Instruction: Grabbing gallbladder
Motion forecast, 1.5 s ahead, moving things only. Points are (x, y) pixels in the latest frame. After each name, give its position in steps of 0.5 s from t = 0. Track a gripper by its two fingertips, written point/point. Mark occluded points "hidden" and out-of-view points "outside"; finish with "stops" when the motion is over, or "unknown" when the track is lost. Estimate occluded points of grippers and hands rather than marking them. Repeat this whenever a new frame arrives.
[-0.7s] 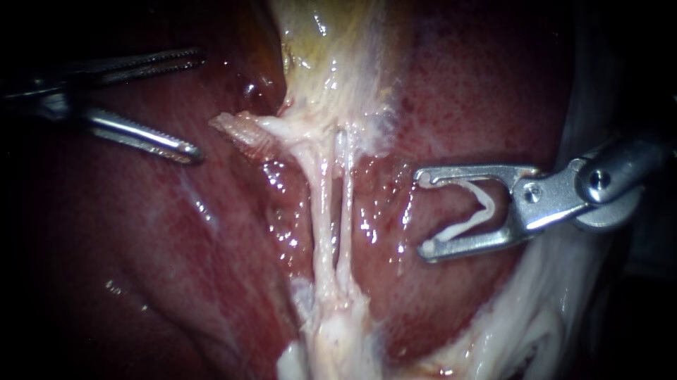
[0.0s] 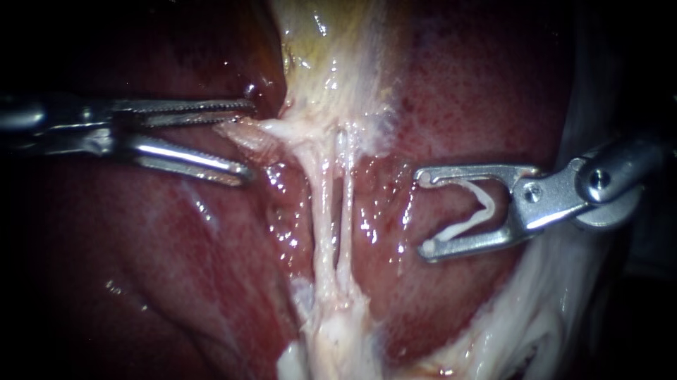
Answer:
yellowish gallbladder: (328, 72) (328, 72) (326, 69) (308, 60)
left gripper: (255, 108)/(252, 176) (275, 115)/(274, 160) (260, 120)/(263, 139) (217, 73)/(220, 91)

